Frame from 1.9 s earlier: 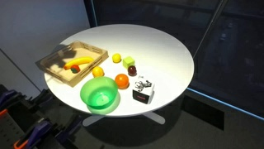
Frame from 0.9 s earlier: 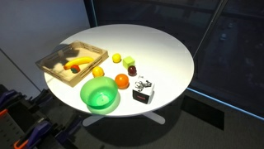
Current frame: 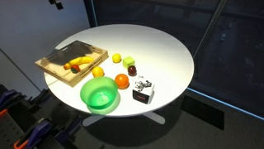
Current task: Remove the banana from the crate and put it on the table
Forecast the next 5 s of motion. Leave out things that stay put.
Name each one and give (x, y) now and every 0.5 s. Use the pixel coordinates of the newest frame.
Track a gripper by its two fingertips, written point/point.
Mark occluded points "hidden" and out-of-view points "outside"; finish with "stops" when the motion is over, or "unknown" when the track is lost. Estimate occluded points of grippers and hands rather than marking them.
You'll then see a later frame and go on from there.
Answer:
gripper: (60, 9)/(53, 5) (71, 21)/(69, 15) (71, 30)/(73, 24) (72, 33)/(74, 27) (72, 33)/(74, 28) (74, 42)/(76, 36) (79, 50)/(79, 44) (78, 57)/(79, 51) (79, 63)/(79, 55) (80, 65)/(81, 58) (80, 65)/(81, 58)

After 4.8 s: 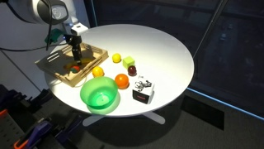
yellow banana: (78, 62) (78, 62) (78, 62) (78, 62) (78, 62) (78, 64) (77, 64) (75, 58) (77, 54) (83, 53) (89, 53)
gripper: (80, 65)/(81, 58) (80, 65)/(81, 58) (81, 64)/(81, 57) (81, 62)/(82, 55) (82, 64)/(82, 57) (82, 65)/(82, 59) (82, 63)/(82, 60) (79, 58)/(79, 55) (81, 53)/(81, 50) (87, 52)/(88, 49) (94, 53)/(95, 50)

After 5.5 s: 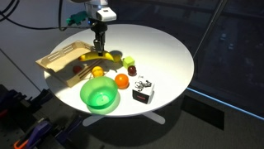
yellow banana: (97, 56) (103, 58) (108, 64) (110, 66) stops
gripper: (101, 56)/(102, 53) (108, 57)/(109, 53) (111, 61)/(113, 57) (112, 62)/(115, 54) (108, 60)/(110, 52) (100, 55)/(100, 48) (89, 50)/(87, 45) (86, 41)/(79, 39) (80, 32)/(71, 30) (70, 28)/(62, 24) (64, 23)/(56, 18)

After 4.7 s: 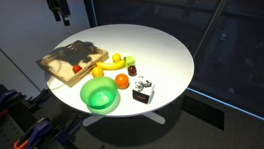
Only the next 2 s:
gripper: (67, 26)/(59, 22) (62, 21)/(54, 17) (56, 15)/(49, 11) (54, 13)/(47, 10) (54, 13)/(47, 10)

